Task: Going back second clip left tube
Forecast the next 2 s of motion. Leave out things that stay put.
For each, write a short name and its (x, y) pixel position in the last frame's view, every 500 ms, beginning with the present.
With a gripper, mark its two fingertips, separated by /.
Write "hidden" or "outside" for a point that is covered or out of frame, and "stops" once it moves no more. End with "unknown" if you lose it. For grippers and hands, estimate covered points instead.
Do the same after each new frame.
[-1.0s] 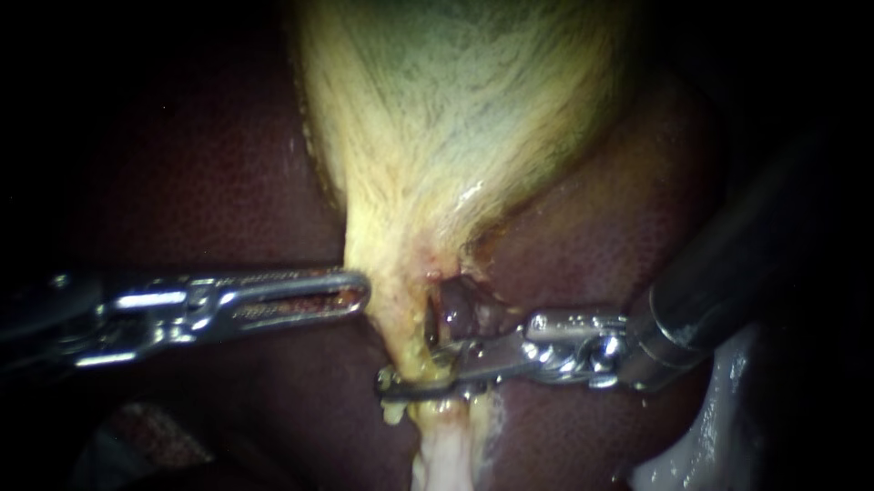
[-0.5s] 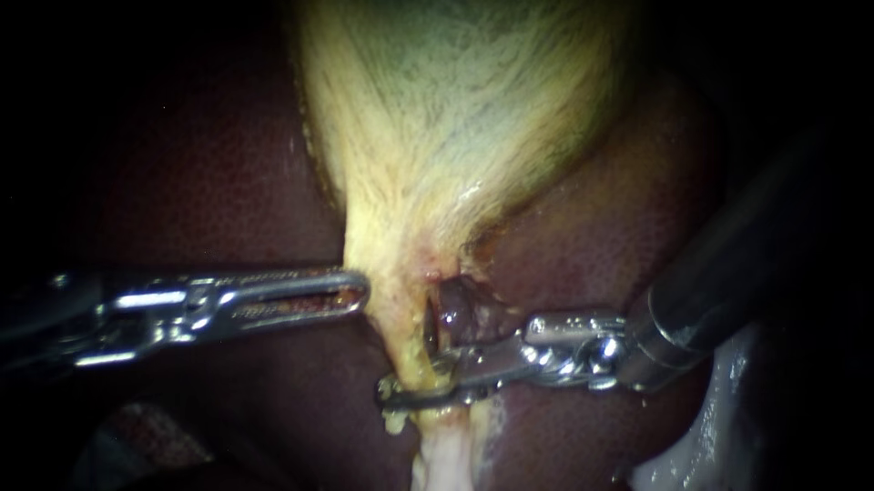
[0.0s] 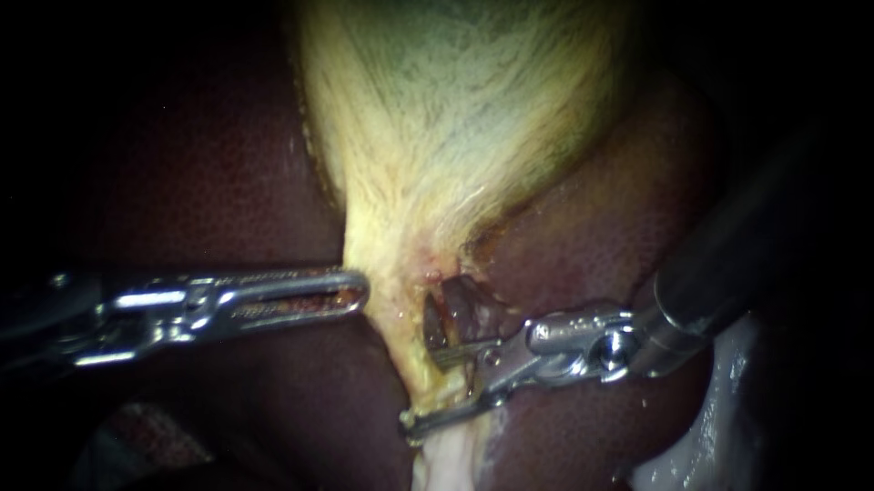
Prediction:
pale plastic surgical clip: (433, 400) (426, 395) (419, 389) stops
left gripper: (365, 284)/(365, 297) (363, 281)/(363, 296) (361, 279)/(361, 294) (369, 273)/(369, 288) (383, 265)/(383, 279)
right gripper: (408, 364)/(406, 434) (437, 352)/(441, 425) (466, 339)/(477, 416) (496, 318)/(510, 398) (527, 292)/(541, 376)

